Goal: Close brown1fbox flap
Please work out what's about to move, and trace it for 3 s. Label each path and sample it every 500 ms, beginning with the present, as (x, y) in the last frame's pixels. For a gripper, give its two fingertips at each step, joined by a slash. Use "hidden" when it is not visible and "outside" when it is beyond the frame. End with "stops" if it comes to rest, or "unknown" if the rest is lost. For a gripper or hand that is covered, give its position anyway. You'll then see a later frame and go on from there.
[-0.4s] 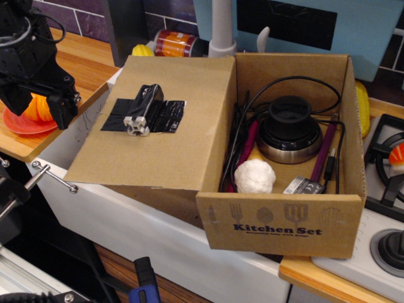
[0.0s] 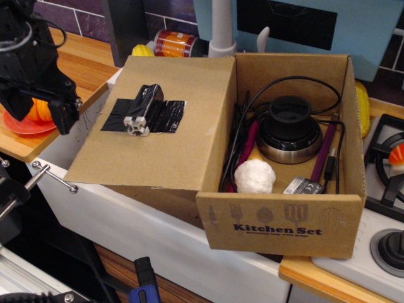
brown cardboard box flap: (157, 122) (155, 119) (154, 116) (161, 103) (172, 85) (260, 113) (271, 130)
black robot gripper: (20, 120)/(65, 134) (33, 118)/(74, 123) (45, 116)/(84, 112) (59, 88)/(100, 83) (73, 41)/(121, 42) (165, 99)/(229, 112) (223, 116)/(286, 131)

